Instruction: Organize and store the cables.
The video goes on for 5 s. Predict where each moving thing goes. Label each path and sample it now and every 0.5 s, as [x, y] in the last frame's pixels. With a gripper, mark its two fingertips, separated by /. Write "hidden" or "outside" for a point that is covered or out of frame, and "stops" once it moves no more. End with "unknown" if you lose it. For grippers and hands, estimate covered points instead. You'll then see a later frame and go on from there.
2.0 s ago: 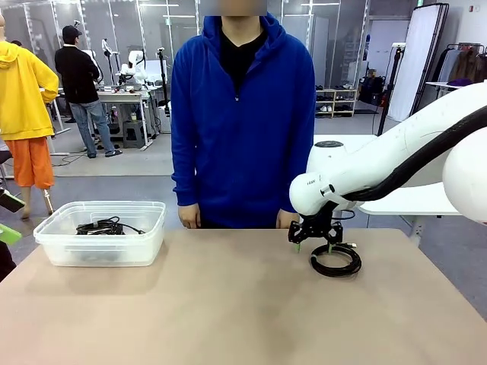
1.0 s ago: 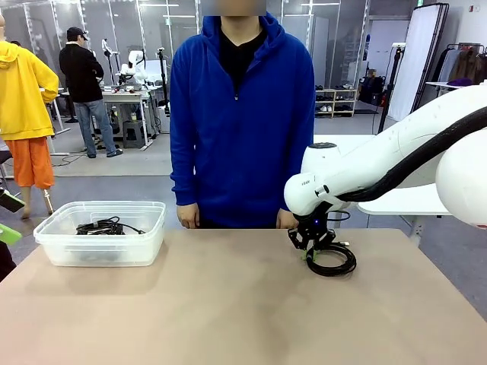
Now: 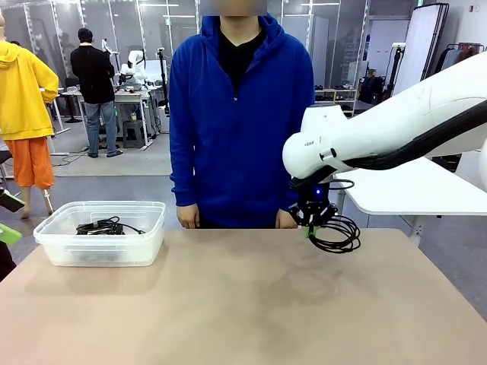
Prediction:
coiled black cable: [335, 234] [304, 242] [276, 253] [258, 263] [239, 273] [232, 277] stops
robot's left gripper: [14, 240]/[20, 209] [14, 240]/[20, 209] [14, 240]/[20, 209] [14, 240]/[20, 209] [14, 240]/[20, 209] [14, 240]/[20, 209] [14, 240]/[20, 209] [42, 244]/[42, 217] [102, 255]/[85, 235] [161, 254]/[136, 242] [191, 260]/[162, 252]
robot's right gripper: [312, 236]/[308, 236] [284, 248]/[280, 248] [252, 261]/[248, 262] [220, 279]/[216, 281] [216, 285]/[202, 290] [217, 274]/[198, 280] [236, 246]/[207, 257] [277, 219]/[253, 230] [345, 219]/[332, 237] [386, 233]/[380, 255] [414, 240]/[417, 266]

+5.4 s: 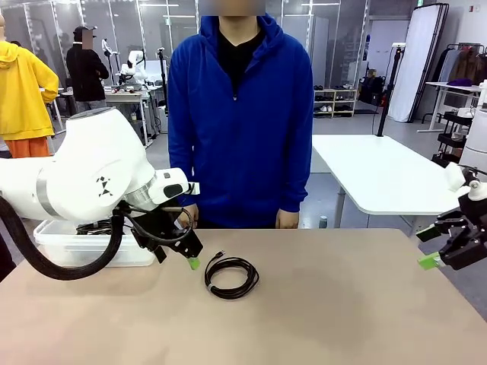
coiled black cable: [232, 277] [232, 277] [232, 277] [232, 277] [232, 277] [232, 277] [231, 277] [231, 278] [233, 274] [236, 271] [232, 251]
robot's left gripper: [196, 265]/[165, 258] [196, 265]/[165, 258] [206, 279]/[172, 276] [220, 277]/[184, 276] [225, 278]/[190, 277] [224, 281]/[190, 281] [222, 284]/[192, 286] [218, 287]/[197, 289] [211, 289]/[206, 290] [214, 282]/[209, 283] [208, 246]/[203, 246]

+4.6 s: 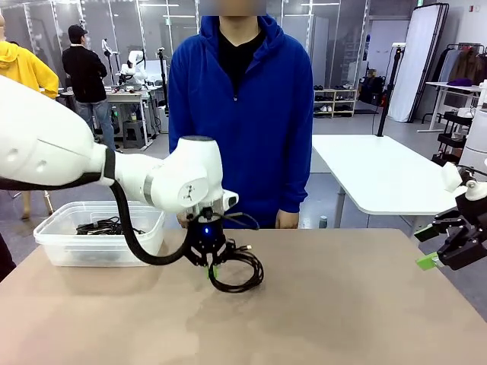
coiled black cable: [237, 271] [231, 246] [231, 246] [214, 229] [154, 207] [123, 193] [113, 192] [101, 199] [100, 212] [101, 220] [103, 223]
robot's left gripper: [215, 275]/[210, 276] [207, 244]/[202, 244] [208, 244]/[203, 244] [197, 222]/[193, 221] [139, 200]/[136, 199] [97, 184]/[93, 183] [99, 185]/[95, 184] [83, 192]/[79, 190] [83, 203]/[80, 202] [87, 224]/[78, 220] [90, 218]/[71, 210]

